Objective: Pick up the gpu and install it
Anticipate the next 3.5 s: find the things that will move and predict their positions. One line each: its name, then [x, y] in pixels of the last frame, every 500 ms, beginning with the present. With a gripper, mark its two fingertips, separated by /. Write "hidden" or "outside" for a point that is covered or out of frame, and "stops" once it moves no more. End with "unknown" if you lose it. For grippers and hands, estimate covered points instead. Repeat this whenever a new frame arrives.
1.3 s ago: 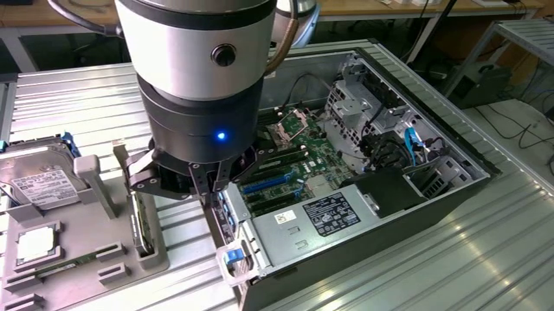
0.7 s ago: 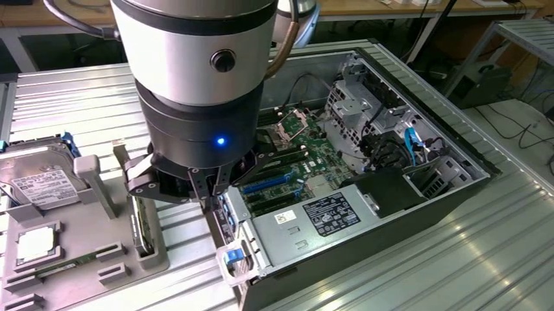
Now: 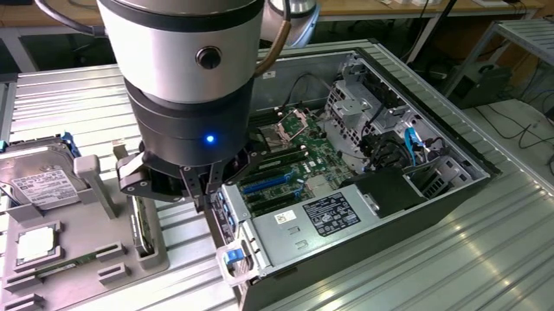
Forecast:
gripper: [204, 203]/[203, 203] [196, 187]/[195, 187] [179, 184]/[178, 184] [168, 175]/[168, 175] [149, 175]/[149, 175] [133, 171]/[133, 171] [122, 167]/[121, 167] [112, 172]/[112, 172]

